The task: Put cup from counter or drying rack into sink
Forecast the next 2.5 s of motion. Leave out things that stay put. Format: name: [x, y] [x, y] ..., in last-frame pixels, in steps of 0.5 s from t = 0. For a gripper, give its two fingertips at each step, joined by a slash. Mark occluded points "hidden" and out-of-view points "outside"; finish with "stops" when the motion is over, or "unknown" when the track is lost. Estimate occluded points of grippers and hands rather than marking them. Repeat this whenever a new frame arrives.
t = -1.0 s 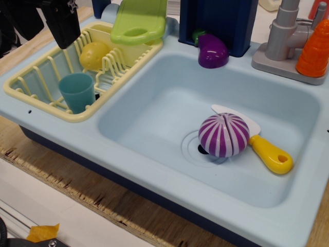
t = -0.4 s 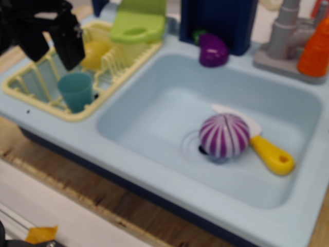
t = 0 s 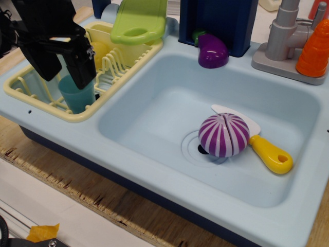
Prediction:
teal plastic cup: [78, 94] [77, 94] [77, 95] [93, 61] [128, 38] [135, 125]
black robot gripper: [50, 80]/[83, 89] [55, 93]/[86, 100] [60, 102]/[88, 108] [74, 66]/[107, 74] [105, 43]/[143, 52] [104, 54]/[150, 61]

